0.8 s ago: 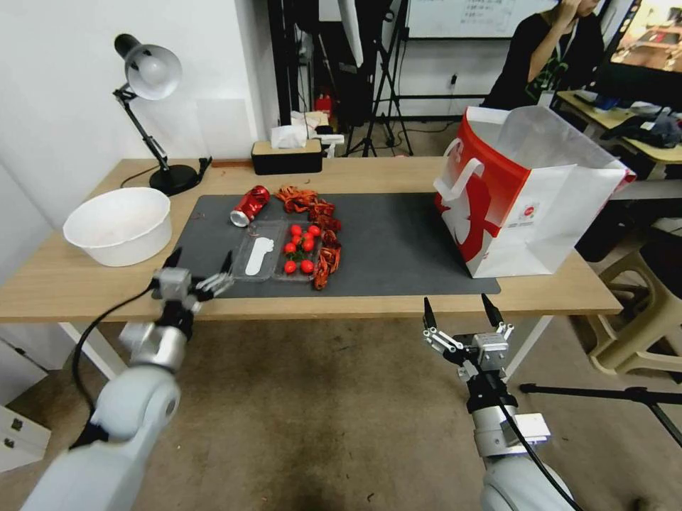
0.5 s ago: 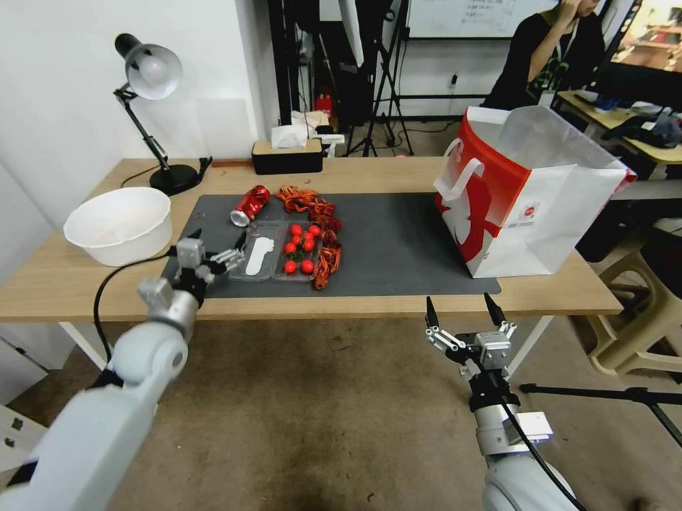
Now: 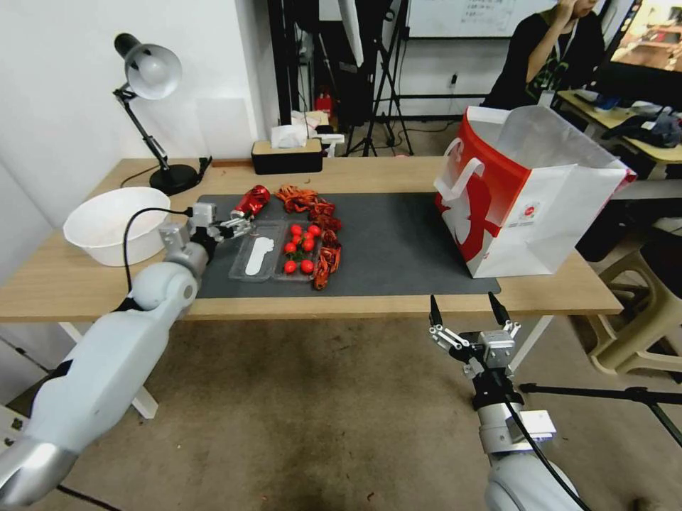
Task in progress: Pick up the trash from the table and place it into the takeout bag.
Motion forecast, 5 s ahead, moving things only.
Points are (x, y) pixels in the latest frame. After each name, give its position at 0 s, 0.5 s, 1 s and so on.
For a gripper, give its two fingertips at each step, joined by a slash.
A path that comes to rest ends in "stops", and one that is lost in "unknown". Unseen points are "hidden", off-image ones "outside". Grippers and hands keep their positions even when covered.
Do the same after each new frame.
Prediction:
crushed red soda can: (250, 205) (250, 205) (252, 205) (256, 194) (307, 146) (429, 108) (533, 101) (555, 124) (568, 138) hidden hidden
robot's left gripper: (205, 210)/(245, 212) (229, 211)/(264, 213) (231, 210)/(253, 211) (234, 210)/(253, 211) (280, 154)/(299, 156) (390, 117)/(412, 122) (487, 105)/(512, 112) (528, 130)/(554, 139) (516, 127)/(558, 142) (457, 80)/(508, 86) (354, 101)/(396, 105)
robot's right gripper: (487, 293)/(431, 296) (495, 293)/(439, 295) (496, 292)/(440, 294) (497, 291)/(440, 294) (499, 289)/(441, 292) (505, 288)/(447, 290) stops

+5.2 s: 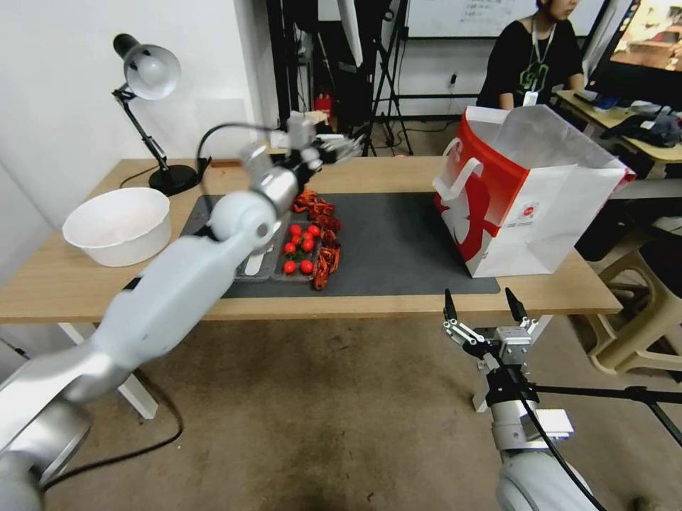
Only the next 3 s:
robot's left gripper: (327, 120)/(368, 125) (259, 167)/(299, 175) (227, 208)/(270, 215) (193, 241)/(240, 245) (165, 272)/(216, 274) (157, 290)/(209, 291) (158, 294)/(210, 295)
robot's right gripper: (507, 288)/(449, 289) (503, 289)/(445, 291) (493, 293)/(436, 295) (491, 295)/(434, 297) (490, 299)/(433, 301) (488, 306)/(431, 307) (488, 307)/(432, 308)

